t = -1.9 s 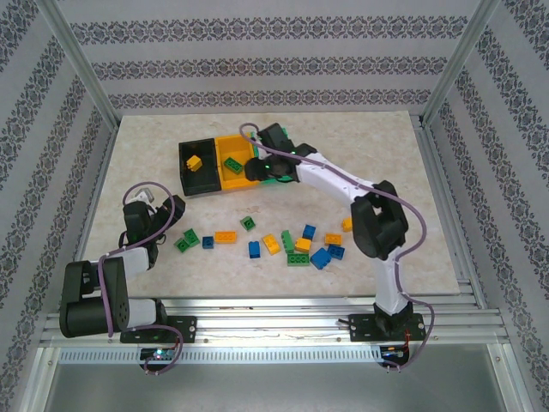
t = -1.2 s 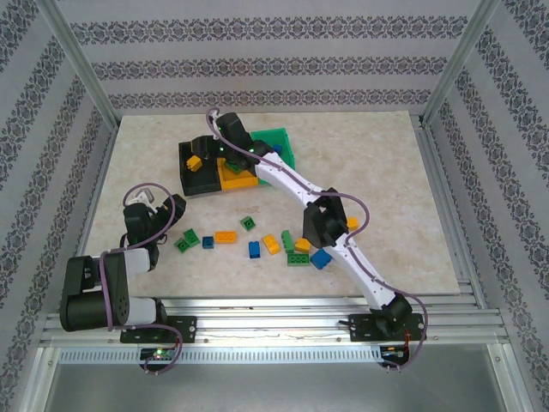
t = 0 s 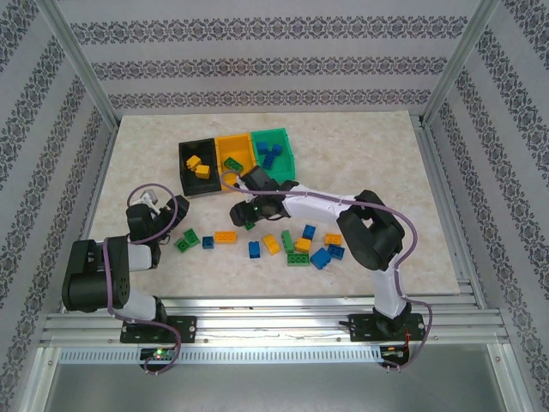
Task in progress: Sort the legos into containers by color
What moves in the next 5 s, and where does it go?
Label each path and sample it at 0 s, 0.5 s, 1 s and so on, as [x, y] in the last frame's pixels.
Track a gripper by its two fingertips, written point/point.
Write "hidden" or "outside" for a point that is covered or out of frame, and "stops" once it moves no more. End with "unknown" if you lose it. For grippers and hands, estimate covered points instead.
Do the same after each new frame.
small green brick: [248, 223] [248, 223] hidden [247, 169] [247, 168] [247, 168] [247, 168] hidden hidden hidden [247, 168]
long yellow brick: [226, 237] [226, 237] [226, 237] [226, 237] [226, 237] hidden [219, 223] [205, 189] [196, 173] [196, 178] [196, 178]
robot's right gripper: [236, 217]/[251, 211] [242, 225]/[253, 220] [245, 204]/[253, 202] [235, 160]/[251, 158] [226, 212]/[240, 204] [222, 242]/[231, 228] [225, 239]/[230, 233] [198, 177]/[209, 171] [214, 199]/[229, 191] [251, 231]/[266, 223] [259, 243]/[274, 236]

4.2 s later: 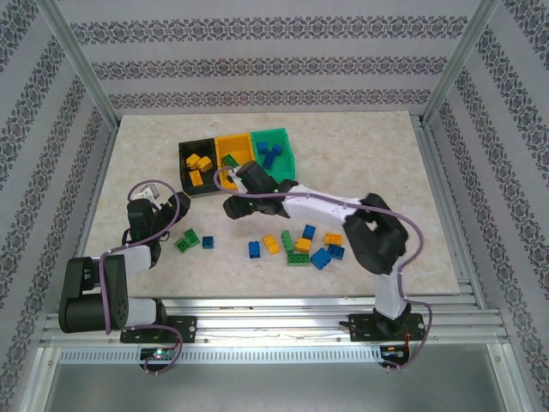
long yellow brick: [271, 244] [271, 244] [268, 239] [251, 217] [234, 195] [218, 177] [206, 173] [196, 170] stops
blue rectangular brick: [254, 250] [252, 249] [249, 249] [247, 249] [245, 250] [243, 250] [243, 250] [243, 250] [243, 250] [243, 250] hidden
yellow square brick: [303, 245] [303, 245] [304, 245] [308, 245] [313, 245] stops
long green brick: [287, 241] [287, 241] [288, 241] [293, 243] [297, 244] stops
robot's left gripper: [174, 204]/[185, 195] [176, 205]/[187, 196] [177, 205]/[188, 197] [177, 206]/[188, 197] [177, 206]/[188, 197] [177, 207]/[188, 198] [176, 204]/[187, 195] [194, 202]/[207, 197] [223, 209]/[239, 208] [231, 241]/[249, 244] [237, 249]/[250, 251]
robot's right gripper: [229, 208]/[243, 200] [262, 242]/[277, 235] [256, 242]/[269, 234] [272, 251]/[284, 244] [260, 235]/[267, 231] [211, 179]/[219, 177] [204, 172]/[217, 169] [246, 194]/[260, 191] [294, 199]/[308, 198] [303, 206]/[317, 205] [302, 203]/[316, 203]

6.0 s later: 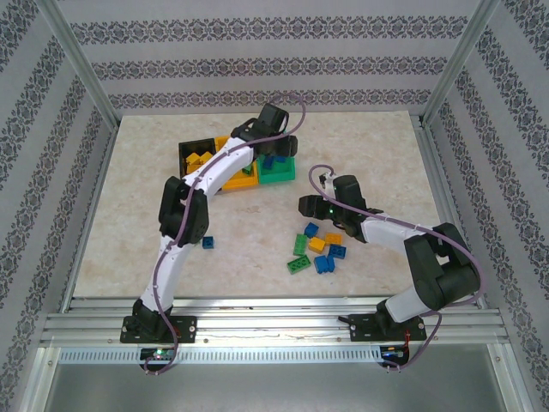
small blue brick: [208, 243] [208, 243] [208, 243] [208, 243] hidden hidden hidden [280, 162] stops
robot's left gripper: [276, 146]/[290, 147] [251, 179]/[268, 181] [220, 217]/[238, 221] [205, 237]/[223, 241] [201, 246]/[217, 248] [226, 231]/[234, 232] [262, 166]/[271, 167] [265, 163]/[279, 166] [274, 207]/[286, 209] [298, 219]/[310, 224] [305, 223]/[318, 232]
robot's right gripper: [301, 202]/[314, 202] [302, 202]/[315, 203] [301, 203]/[313, 203] [300, 205]/[312, 206] [300, 205]/[312, 206] [301, 205]/[313, 205] [304, 202]/[316, 204] [305, 202]/[318, 203] [317, 197]/[329, 200] [318, 196]/[331, 200] [324, 195]/[336, 201]

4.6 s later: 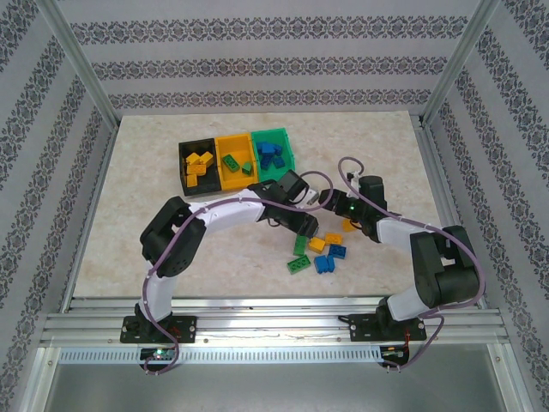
blue square brick: [311, 230] hidden hidden hidden hidden [275, 142] stops
robot's left gripper: [299, 222]/[312, 229] [306, 225]/[317, 232] [300, 215]/[306, 218] [276, 142]/[285, 143] [269, 167]/[283, 169] [291, 193]/[304, 200] [307, 228]/[319, 242] [311, 235]/[322, 249] [311, 239]/[318, 249] [297, 211]/[306, 220] [229, 165]/[240, 168]
robot's right gripper: [321, 196]/[333, 200] [326, 196]/[337, 202] [325, 195]/[336, 201] [325, 194]/[336, 200] [325, 194]/[336, 200] [324, 195]/[335, 201] [332, 196]/[342, 202] stops

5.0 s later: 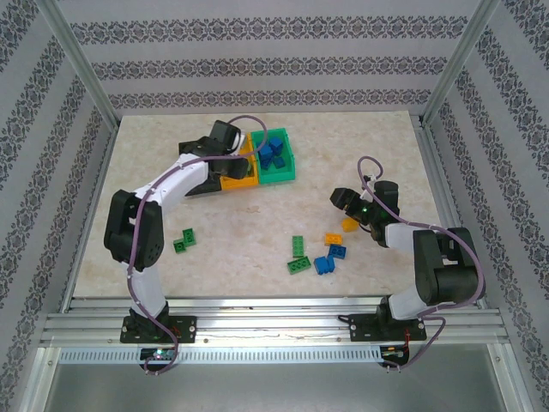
long green brick: [298, 246] [298, 246] [298, 246] [298, 246] [298, 246] [296, 247] [285, 239] [248, 142] [242, 154] [239, 158] [238, 158]
robot's left gripper: [230, 165]/[241, 169] [197, 153]/[209, 154] [194, 158]/[216, 158] [260, 208]/[277, 220] [282, 228]/[299, 238] [283, 239]/[301, 247] [283, 235]/[291, 238] [242, 141]/[252, 142] [231, 144]/[247, 148] [217, 163]/[236, 168] [213, 174]/[233, 178]
robot's right gripper: [332, 193]/[342, 200] [332, 193]/[342, 200] [332, 193]/[342, 201] [332, 194]/[342, 201] [332, 194]/[342, 201] [332, 194]/[342, 201] [332, 194]/[342, 201] [330, 195]/[341, 201] [314, 196]/[324, 201] [282, 252]/[296, 246] [288, 279]/[305, 269]

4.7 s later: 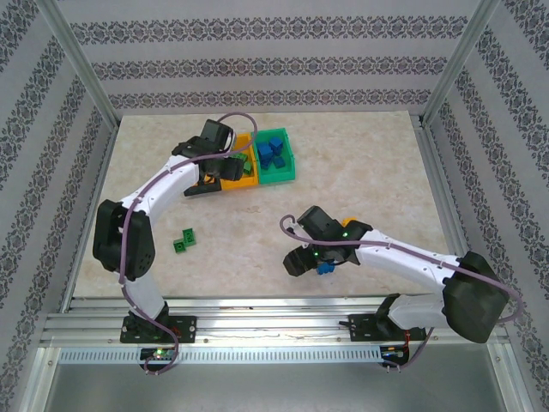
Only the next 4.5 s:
long green brick: hidden hidden hidden [270, 231] [267, 230] [265, 229] [249, 195] [231, 153] [227, 157] [227, 157]
robot's left gripper: [216, 166]/[235, 170] [208, 177]/[229, 179] [208, 183]/[228, 184] [206, 185]/[227, 185] [203, 185]/[224, 186] [197, 195]/[218, 195] [187, 212]/[207, 208] [185, 224]/[206, 218] [179, 228]/[200, 223] [185, 235]/[199, 231]
robot's right gripper: [289, 266]/[305, 256] [286, 283]/[303, 275] [267, 259]/[284, 251] [263, 239]/[282, 234] [249, 227]/[268, 223] [257, 228]/[263, 225] [241, 189]/[248, 187] [230, 164]/[245, 161] [240, 181]/[255, 176] [246, 189]/[262, 184]

